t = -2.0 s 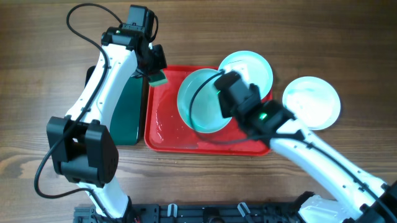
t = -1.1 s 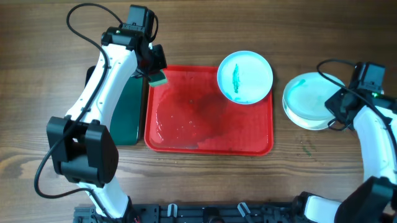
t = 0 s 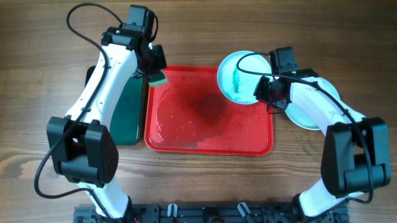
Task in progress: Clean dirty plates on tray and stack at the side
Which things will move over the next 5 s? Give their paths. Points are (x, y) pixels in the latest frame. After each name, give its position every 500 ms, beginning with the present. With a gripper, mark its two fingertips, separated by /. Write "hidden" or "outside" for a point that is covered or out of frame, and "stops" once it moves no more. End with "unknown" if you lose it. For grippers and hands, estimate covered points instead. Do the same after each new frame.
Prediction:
green sponge: (157, 78) (157, 78) (157, 78) (157, 78) (170, 85) (185, 95) (187, 91) (189, 87) (202, 105) (187, 90) (209, 91)
light blue plate: (245, 77) (225, 101) (220, 105) (213, 103) (206, 100) (200, 95) (200, 94) (199, 92) (199, 97) stops
robot's left gripper: (156, 68)/(156, 68) (156, 68)/(156, 68) (156, 68)/(156, 68) (156, 68)/(156, 68) (166, 71)/(166, 71) (192, 87)/(192, 87) (198, 99)/(198, 99) (187, 78)/(187, 78) (208, 102)/(208, 102) (184, 82)/(184, 82) (213, 89)/(213, 89)
robot's right gripper: (260, 96)/(265, 98) (247, 113)/(251, 114) (228, 89)/(244, 83) (239, 99)/(239, 99) (226, 100)/(226, 100) stops

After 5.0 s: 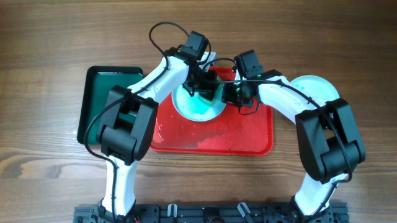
green sponge: (209, 91) (164, 79) (166, 82) (166, 82) (165, 82) (162, 84) (147, 92) (133, 99) (121, 104) (120, 99) (120, 99)
light blue plate: (198, 96) (198, 102) (235, 84) (231, 87) (228, 91) (274, 80) (288, 87) (301, 95) (312, 102) stops
robot's left gripper: (213, 89)/(213, 89) (165, 76)/(165, 76) (167, 78)/(167, 78) (166, 78)/(166, 78) (166, 79)/(166, 79) (165, 79)/(165, 78) (163, 79)/(163, 79) (123, 80)/(123, 80) (105, 97)/(133, 91) (89, 67)/(123, 59) (89, 68)/(123, 60)
robot's right gripper: (225, 100)/(225, 100) (225, 102)/(225, 102) (267, 83)/(267, 83) (271, 76)/(271, 76) (254, 86)/(255, 86) (321, 93)/(321, 93) (329, 109)/(342, 123) (277, 89)/(302, 98) (257, 95)/(283, 99) (271, 77)/(302, 80) (302, 87)/(340, 92)

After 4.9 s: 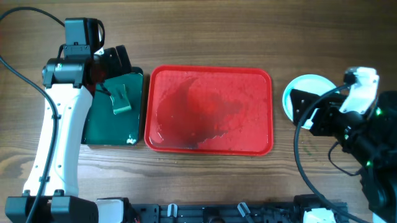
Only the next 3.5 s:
robot's left gripper: (89, 68)/(123, 60) (90, 68)/(123, 60) (90, 68)/(123, 60) (90, 68)/(123, 60) (88, 61)/(122, 52) (95, 103)/(129, 101) (105, 115)/(138, 115) (107, 118)/(139, 117)
robot's right gripper: (294, 90)/(331, 94) (291, 86)/(329, 80) (267, 119)/(298, 110) stops

